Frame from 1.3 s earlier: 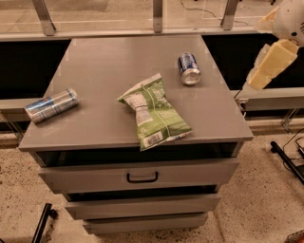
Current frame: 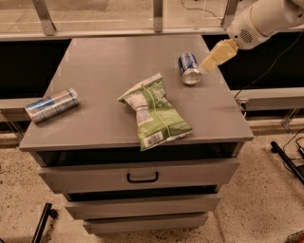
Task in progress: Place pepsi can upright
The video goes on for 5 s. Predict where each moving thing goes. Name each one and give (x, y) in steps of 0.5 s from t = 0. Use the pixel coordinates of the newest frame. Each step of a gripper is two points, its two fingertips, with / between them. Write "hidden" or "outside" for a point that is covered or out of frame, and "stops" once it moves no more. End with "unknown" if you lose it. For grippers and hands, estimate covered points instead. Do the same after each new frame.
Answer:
robot gripper with yellow fingers: (201, 71)/(227, 32) (195, 71)/(223, 41) (186, 62)/(219, 42) (177, 50)/(215, 38) (171, 48)/(217, 42) (167, 51)/(219, 50) (165, 54)/(217, 54) (163, 58)/(213, 56) (162, 62)/(211, 58) (161, 65)/(210, 58) (161, 66)/(211, 58)

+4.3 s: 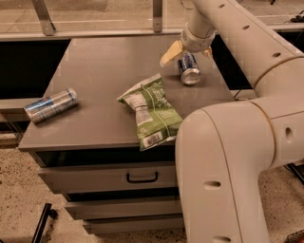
robot gripper with yellow fingers: (162, 65)/(210, 59) (161, 66)/(210, 58) (161, 67)/(210, 58) (160, 68)/(210, 58) (161, 70)/(211, 59) (162, 70)/(212, 59) (161, 70)/(212, 59) (161, 72)/(211, 61) (161, 74)/(211, 62) (165, 74)/(207, 64) (172, 74)/(197, 67)

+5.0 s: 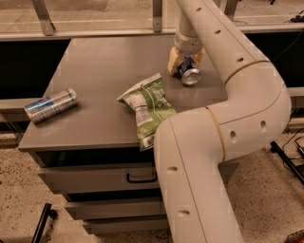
blue Pepsi can: (187, 70) (189, 68) (191, 61) (198, 55) (205, 49) (207, 44) (205, 45) (201, 37) (199, 28) (200, 27) (201, 29)
robot gripper with yellow fingers: (172, 74)/(197, 67) (175, 72)/(196, 64) (177, 64)/(198, 56) (181, 55)/(202, 47) (188, 46)/(207, 38) (191, 39)/(207, 32) (189, 41)/(205, 33) (185, 35)/(200, 26) (184, 28)/(196, 16) (186, 27)/(194, 13) (189, 31)/(193, 15)

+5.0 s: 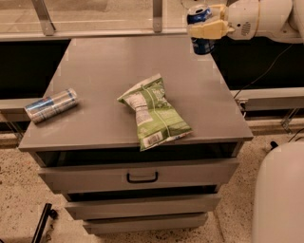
blue Pepsi can: (201, 29) (201, 30) (204, 33) (212, 45) (219, 61) (223, 75) (223, 84) (223, 91) (223, 98) (228, 101) (227, 101)
robot gripper with yellow fingers: (189, 31)/(193, 15) (189, 32)/(193, 16) (191, 34)/(196, 18) (200, 46)/(204, 28) (207, 62)/(212, 44) (211, 75)/(217, 57) (212, 84)/(217, 67) (213, 93)/(216, 73) (215, 103)/(213, 78) (228, 120)/(220, 73) (246, 118)/(238, 60)

